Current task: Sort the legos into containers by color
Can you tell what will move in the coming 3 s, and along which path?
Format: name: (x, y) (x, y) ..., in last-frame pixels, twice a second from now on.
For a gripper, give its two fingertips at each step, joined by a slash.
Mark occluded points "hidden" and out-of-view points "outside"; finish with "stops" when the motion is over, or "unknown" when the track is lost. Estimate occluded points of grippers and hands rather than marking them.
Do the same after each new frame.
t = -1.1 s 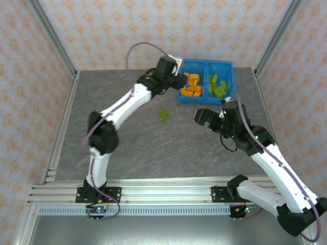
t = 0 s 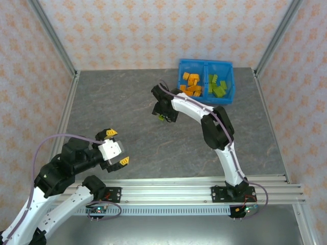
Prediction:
green lego brick: (163, 114) (163, 117) hidden (217, 83) stops
robot's left gripper: (118, 134)/(128, 156) (120, 136)/(129, 157) (134, 131)/(142, 153) (144, 128)/(154, 147) (118, 118)/(138, 123) (93, 122)/(113, 120) (95, 118)/(113, 116)
robot's right gripper: (158, 114)/(170, 118) (162, 117)/(167, 119) (184, 101)/(190, 103) (220, 82)/(225, 86) (215, 83)/(225, 89) (229, 115)/(246, 124) (228, 117)/(245, 124)

